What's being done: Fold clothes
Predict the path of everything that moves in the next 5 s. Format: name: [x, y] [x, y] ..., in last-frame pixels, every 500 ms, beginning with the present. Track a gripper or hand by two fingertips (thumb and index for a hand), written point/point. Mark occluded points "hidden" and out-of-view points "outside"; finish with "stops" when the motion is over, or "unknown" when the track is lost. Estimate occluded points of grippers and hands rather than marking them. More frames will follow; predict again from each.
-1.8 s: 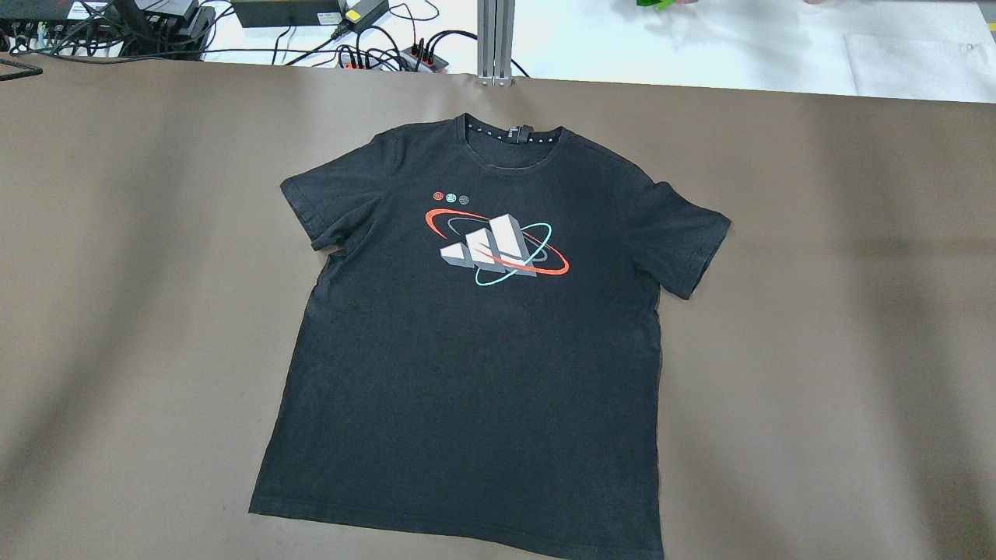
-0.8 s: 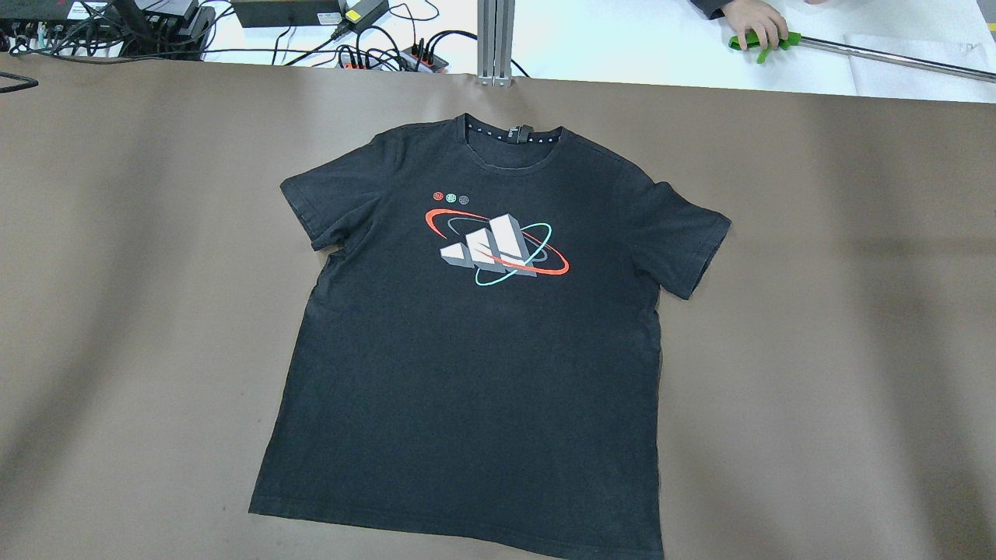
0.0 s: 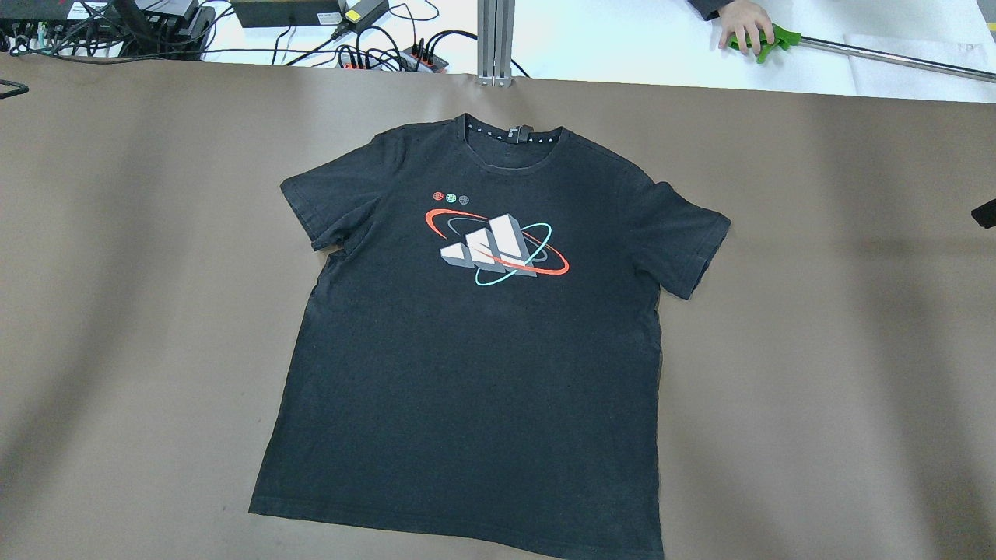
robot's left gripper: outside outside outside/[38, 92] [95, 87]/[152, 108] [139, 89]/[192, 104] [150, 82]/[202, 97] stops
robot's right gripper: [983, 217]/outside [965, 213]/outside [903, 198]/[961, 176] [814, 202]/[868, 193] [749, 210]/[798, 206] [715, 217]/[761, 214] [706, 230]/[752, 228] [708, 235]/[752, 233] [713, 228]/[723, 228] [691, 214]/[692, 214] [623, 179]/[624, 179]

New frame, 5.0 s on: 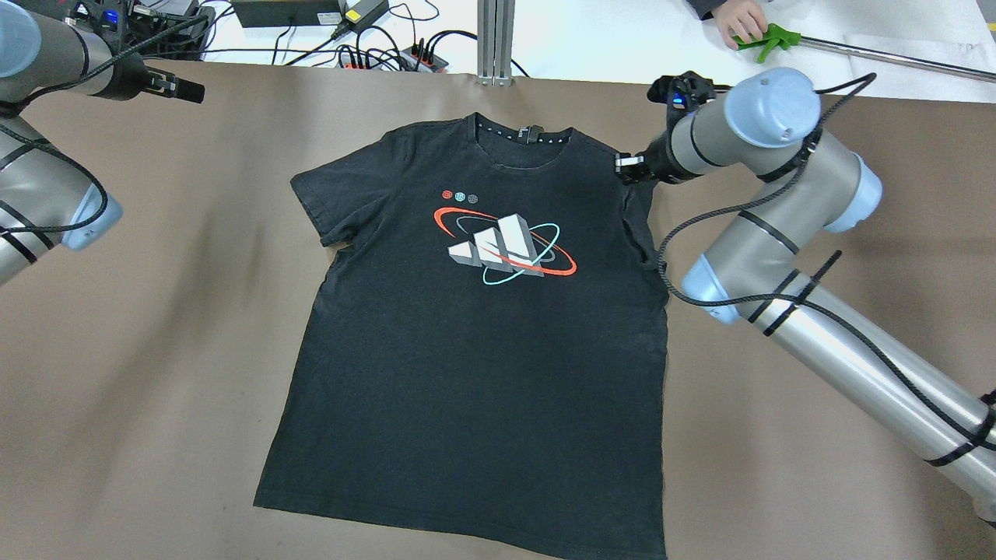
robot's left gripper: [150, 79]/[201, 94] [151, 84]/[203, 99] [160, 82]/[211, 98] [240, 127]/[285, 135] [283, 162]/[327, 174] [280, 168]/[324, 181] [277, 173]/[320, 186] [282, 181]/[323, 193] [306, 178]/[324, 183] [326, 166]/[328, 166] [357, 138]/[358, 138]
robot's right gripper: [623, 179]/[624, 179] [578, 186]/[584, 186] [562, 185]/[608, 185] [583, 163]/[632, 166] [594, 164]/[643, 168] [601, 168]/[650, 171] [603, 169]/[651, 173] [605, 172]/[653, 175] [605, 173]/[654, 176] stops

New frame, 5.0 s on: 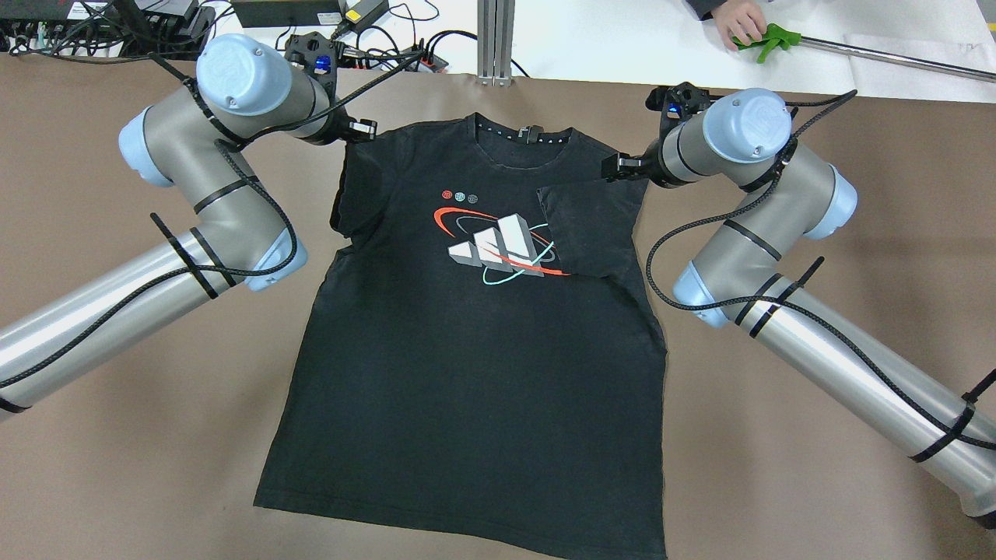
robot's left gripper: [356, 138]/[358, 138] [429, 164]/[433, 164] [419, 164]/[461, 167] [409, 153]/[460, 153] [350, 173]/[400, 170] [282, 216]/[334, 213] [252, 281]/[302, 273] [253, 303]/[303, 297] [243, 316]/[291, 313] [230, 351]/[275, 350] [229, 355]/[274, 354]
robot's right gripper: [611, 177]/[659, 181] [616, 181]/[664, 184] [616, 181]/[664, 184] [609, 183]/[656, 187] [632, 224]/[683, 229] [666, 294]/[718, 299] [664, 368]/[717, 374] [643, 450]/[695, 457] [671, 500]/[721, 506] [649, 534]/[699, 538] outside

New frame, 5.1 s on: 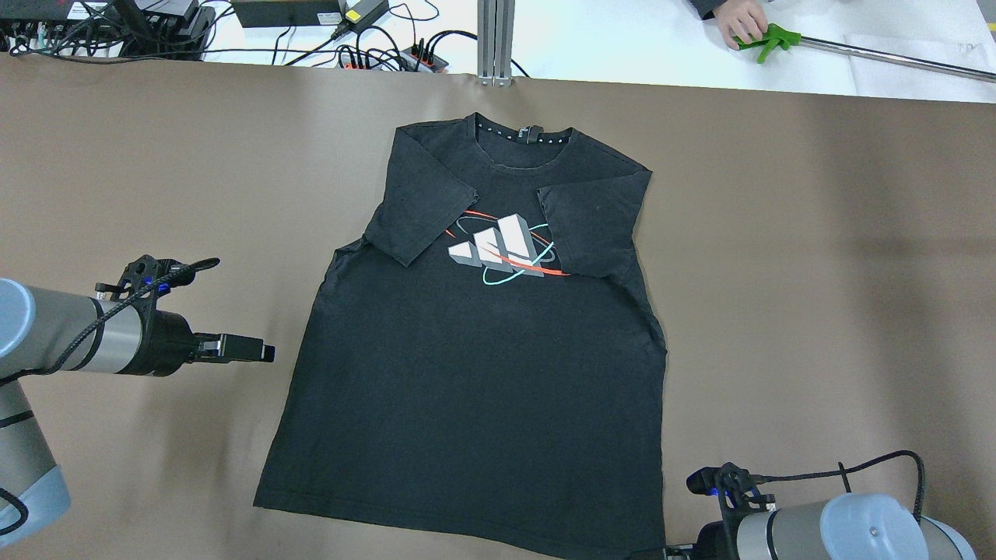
robot's left gripper: [229, 355]/[274, 355] [229, 354]/[274, 353] [228, 350]/[274, 351] [231, 349]/[277, 349] [231, 351]/[276, 351] [219, 397]/[264, 396] [247, 447]/[293, 445] [248, 469]/[294, 468] [249, 481]/[296, 481] [260, 485]/[298, 486] [287, 485]/[291, 485]
robot's right gripper: outside outside outside [640, 558]/[644, 558] [636, 552]/[637, 552] [631, 540]/[633, 540] [632, 528]/[634, 528] [628, 526]/[629, 526] [626, 525]/[627, 525] [627, 523]/[628, 523] [628, 514]/[630, 514]

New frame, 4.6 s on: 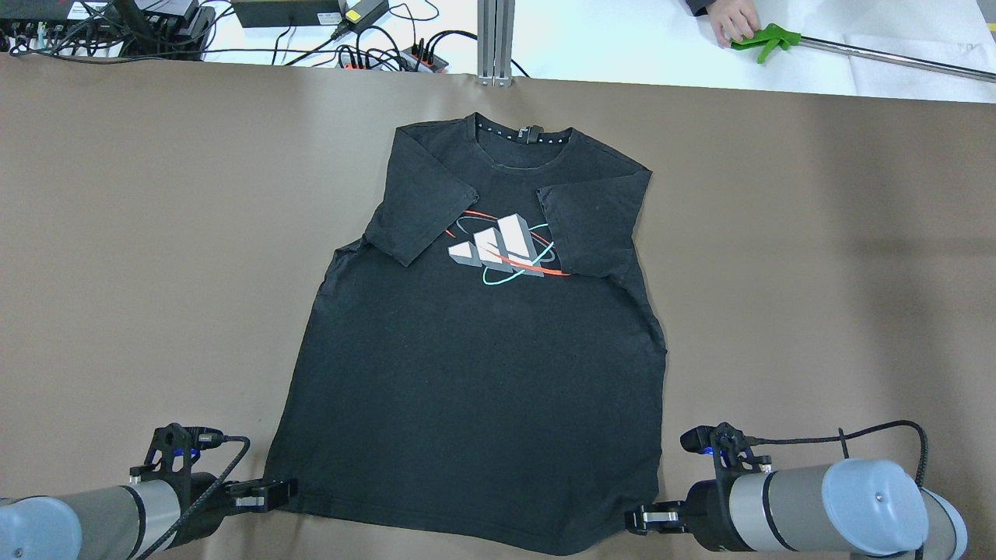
black printed T-shirt: [489, 336] [489, 335] [489, 335] [488, 369] [486, 421] [486, 415] [486, 379] [487, 341] [489, 327] [489, 317] [486, 305]
human hand: [722, 45]/[739, 40] [722, 45]/[739, 40] [722, 45]/[739, 40] [722, 45]/[739, 40] [722, 45]/[739, 40] [738, 29]/[757, 25] outside outside outside outside outside
robot's left gripper: [269, 485]/[298, 485] [290, 485]/[291, 485] [296, 475]/[297, 475] [293, 481]/[295, 481] [236, 550]/[236, 550] [250, 512]/[250, 512] [277, 422]/[278, 422] [288, 326]/[289, 326] [318, 256]/[320, 255] [327, 220]/[329, 219] [308, 194]/[310, 193]
robot's right gripper: [627, 521]/[629, 521] [629, 511]/[630, 512] [637, 486]/[638, 486] [655, 515]/[656, 515] outside [704, 534]/[705, 534] [701, 435]/[702, 435] [691, 341]/[692, 341] [675, 283]/[676, 283] [683, 261]/[684, 261] [688, 240]/[689, 240]

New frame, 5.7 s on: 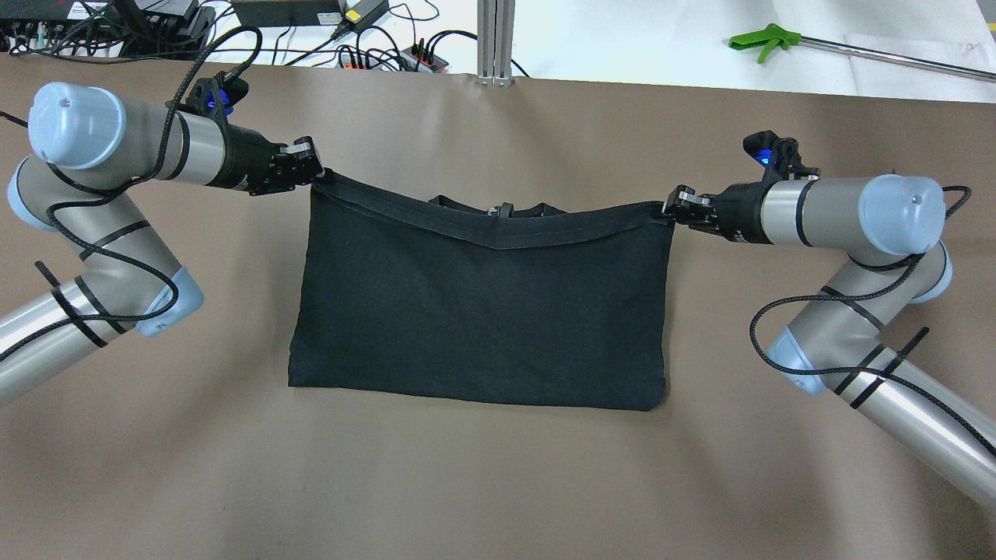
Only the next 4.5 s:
black printed T-shirt: [486, 300] [486, 299] [486, 301] [486, 299] [486, 299] [486, 299] [486, 299] [485, 299] [479, 316] [473, 338]
robot's left gripper: [332, 179]/[333, 178] [330, 181]/[331, 180] [330, 178]/[334, 175] [313, 177]/[342, 159] [300, 169]/[339, 145] [294, 154]/[333, 128] [292, 150]/[331, 124] [291, 150]/[330, 125] [290, 150]/[329, 125] [286, 144]/[325, 118]
robot's right gripper: [654, 212]/[655, 212] [661, 208]/[662, 209] [657, 206]/[662, 209] [645, 199]/[679, 220] [638, 249]/[674, 276] [640, 334]/[678, 360] [626, 373]/[665, 397] [626, 385]/[649, 399] [619, 403]/[621, 404] [561, 503]/[564, 504]

